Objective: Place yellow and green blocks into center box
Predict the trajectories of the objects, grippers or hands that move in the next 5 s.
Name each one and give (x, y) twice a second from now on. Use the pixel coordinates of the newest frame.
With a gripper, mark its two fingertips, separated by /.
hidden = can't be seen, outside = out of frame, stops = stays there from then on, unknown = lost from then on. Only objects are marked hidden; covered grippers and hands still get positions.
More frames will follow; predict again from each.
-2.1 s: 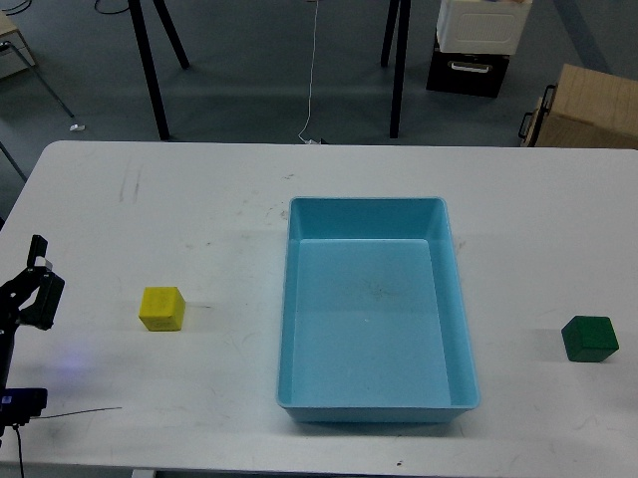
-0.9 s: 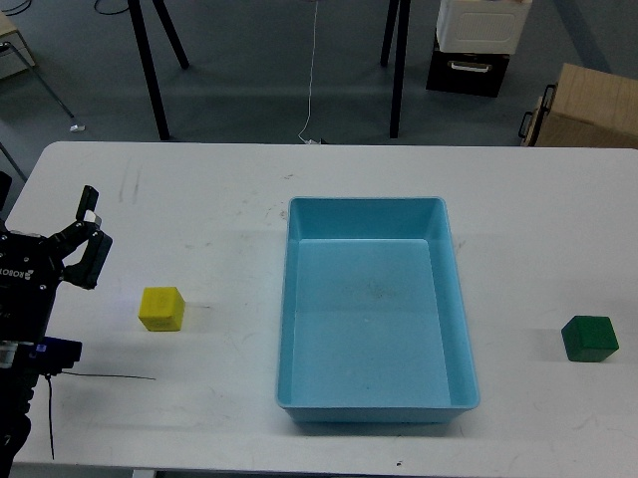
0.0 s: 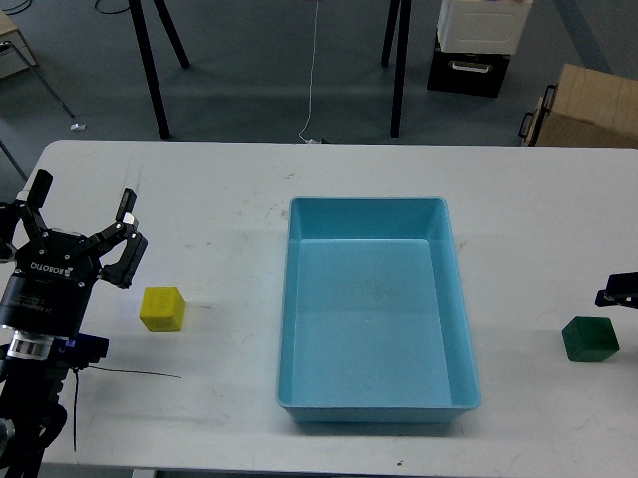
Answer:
green block: (590, 339) (590, 339) (581, 338) (512, 240) (357, 284) (336, 286) stops
left gripper: (130, 190)/(44, 171) (129, 202)/(47, 184) (130, 207)/(48, 190) (136, 208)/(55, 191) (135, 207)/(54, 190) (135, 204)/(54, 187) (141, 202)/(60, 184) (146, 199)/(67, 180) (140, 196)/(60, 178) (126, 190)/(44, 174) outside
right gripper: (598, 299)/(610, 284) (554, 332)/(560, 318) (550, 327)/(556, 314) (489, 222)/(503, 207) (332, 271)/(335, 252) (345, 162)/(348, 145) (511, 57)/(515, 0) (599, 32)/(601, 0) outside (615, 254)/(636, 239) (628, 264)/(636, 249)

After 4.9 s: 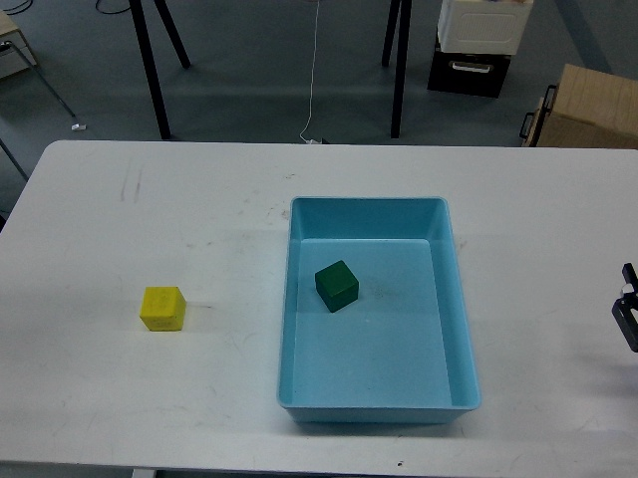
yellow block: (161, 309) (161, 309) (161, 309) (161, 309) (161, 309) (163, 305) (257, 220) (354, 268) (363, 298) (366, 316) (366, 316)
left gripper: outside (231, 99)/(237, 12) (297, 160)/(283, 139) (212, 279)/(202, 269) (191, 313)/(183, 293) (192, 306)/(181, 294) (286, 223)/(273, 210) (383, 279)/(369, 262) (407, 239)/(396, 227) (432, 153)/(425, 142) (207, 28)/(128, 0)
right gripper: (627, 265)/(636, 250) (632, 259)/(636, 244) (614, 263)/(636, 248) (621, 262)/(636, 247) (617, 269)/(636, 254) (616, 273)/(636, 258) (617, 278)/(636, 263) (613, 282)/(636, 267) (617, 281)/(636, 266) (625, 275)/(636, 260) (618, 264)/(636, 249)

